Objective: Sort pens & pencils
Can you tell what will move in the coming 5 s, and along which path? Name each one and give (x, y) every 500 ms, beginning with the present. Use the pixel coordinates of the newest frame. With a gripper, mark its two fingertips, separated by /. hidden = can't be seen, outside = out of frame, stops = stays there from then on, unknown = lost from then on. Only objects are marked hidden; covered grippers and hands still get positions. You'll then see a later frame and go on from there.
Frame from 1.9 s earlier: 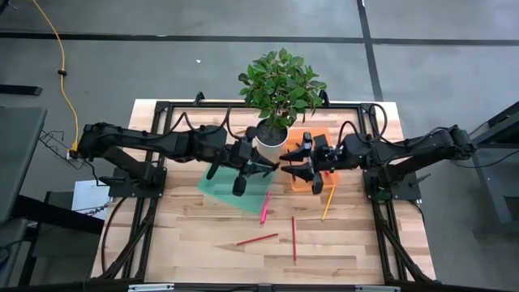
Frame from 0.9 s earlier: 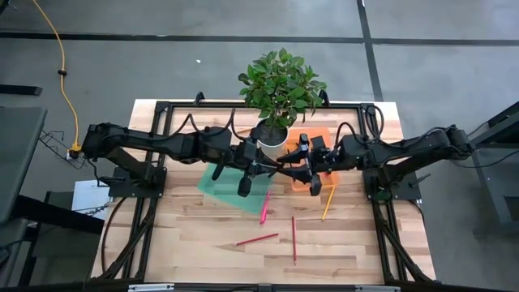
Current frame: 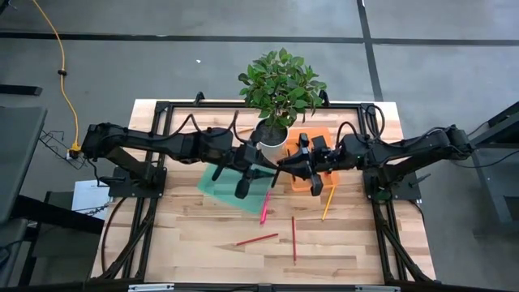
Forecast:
black pen: (277, 174) (284, 170) (295, 162) (303, 157) stops
robot's left gripper: (279, 170)/(278, 176) (275, 167)/(273, 179) (266, 160)/(265, 171) (252, 150)/(252, 160) (248, 151)/(248, 160) (246, 152)/(246, 161) (245, 152)/(245, 161) (238, 153)/(237, 161) (215, 135)/(216, 144) (192, 133)/(192, 143) (183, 161)/(178, 170)
robot's right gripper: (278, 167)/(277, 165) (284, 162)/(284, 160) (296, 155)/(297, 152) (303, 143)/(305, 141) (307, 140)/(309, 139) (304, 144)/(306, 143) (304, 148)/(308, 144) (302, 155)/(306, 151) (317, 137)/(321, 134) (323, 137)/(323, 133) (316, 159)/(312, 155)

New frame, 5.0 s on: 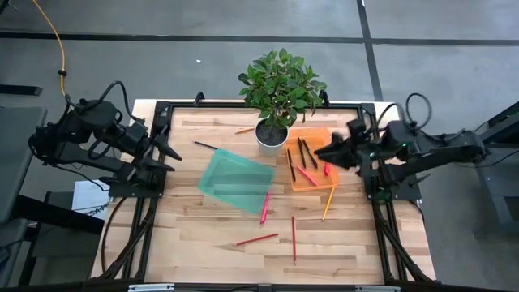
robot's left gripper: (183, 161)/(178, 170) (179, 174)/(171, 183) (176, 178)/(170, 187) (175, 179)/(169, 188) (181, 177)/(176, 186) (184, 177)/(180, 186) (181, 177)/(178, 185) stops
robot's right gripper: (316, 159)/(312, 155) (279, 187)/(278, 183) (266, 200)/(267, 195) (262, 219)/(265, 213) (264, 220)/(268, 214) (262, 224)/(266, 219) (254, 216)/(260, 213) (261, 218)/(267, 215) (260, 223)/(267, 220) (263, 219)/(269, 217) (259, 216)/(265, 214)

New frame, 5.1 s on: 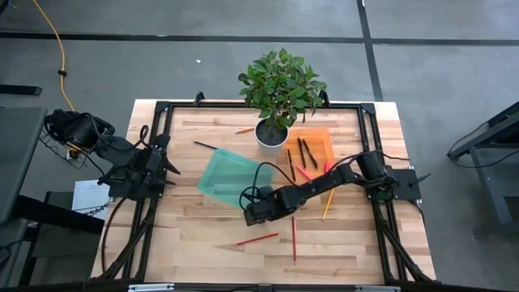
pink pen: hidden (265, 208) (265, 208) (267, 208) (268, 210) (273, 210) stops
robot's right gripper: (259, 215)/(265, 214) (262, 211)/(268, 210) (262, 208)/(269, 206) (267, 206)/(273, 204) (265, 208)/(271, 206) (271, 208)/(277, 206) (267, 207)/(273, 205) (269, 208)/(275, 205) (271, 208)/(276, 206) stops

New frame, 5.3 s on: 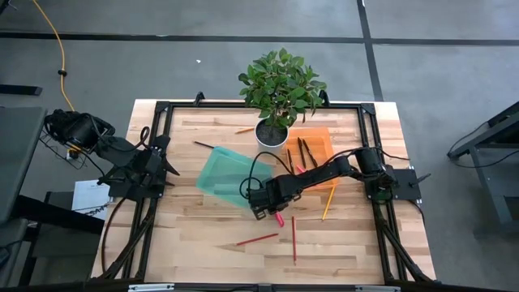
pink pen: (276, 211) (275, 206) (286, 197) (293, 182) (298, 165) (300, 168) stops
robot's left gripper: (179, 176)/(175, 185) (179, 176)/(175, 185) (179, 176)/(175, 185) (179, 176)/(175, 185) (179, 176)/(175, 185) (179, 176)/(175, 185) (179, 176)/(175, 185) (180, 175)/(176, 184) (186, 175)/(182, 185) (205, 184)/(201, 194) (197, 190)/(195, 201)
robot's right gripper: (273, 208)/(274, 208) (272, 205)/(273, 205) (284, 194)/(285, 193) (291, 180)/(292, 179) (295, 162)/(295, 162) (298, 160)/(298, 159) (300, 166)/(305, 163) (308, 163)/(314, 159) (309, 181)/(314, 179) (309, 203)/(308, 200) (323, 213)/(322, 210)

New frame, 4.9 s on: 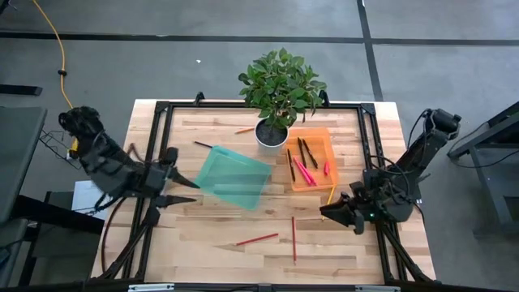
robot's left gripper: (200, 190)/(198, 201) (194, 204)/(193, 215) (199, 212)/(198, 222) (202, 219)/(202, 230) (204, 221)/(203, 232) (202, 223)/(201, 233) (201, 220)/(200, 230) (200, 224)/(198, 233) (199, 225)/(198, 235) stops
robot's right gripper: (322, 213)/(320, 210) (325, 210)/(323, 207) (309, 221)/(309, 217) (300, 228)/(303, 224) (291, 237)/(296, 233) (286, 241)/(292, 239) (294, 243)/(300, 241) (289, 238)/(295, 236) stops

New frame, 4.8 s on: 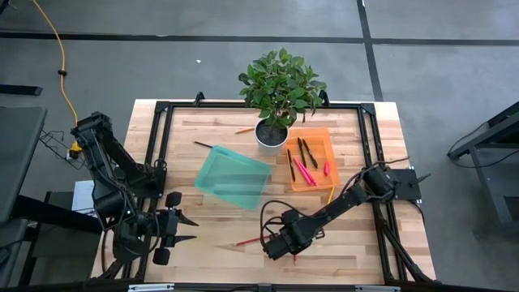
robot's right gripper: (292, 238)/(298, 236) (292, 237)/(298, 235) (295, 223)/(302, 221) (332, 175)/(337, 174) (332, 170)/(334, 170) (296, 199)/(293, 197) (285, 210)/(289, 210) (291, 221)/(296, 220) (290, 238)/(296, 237) stops

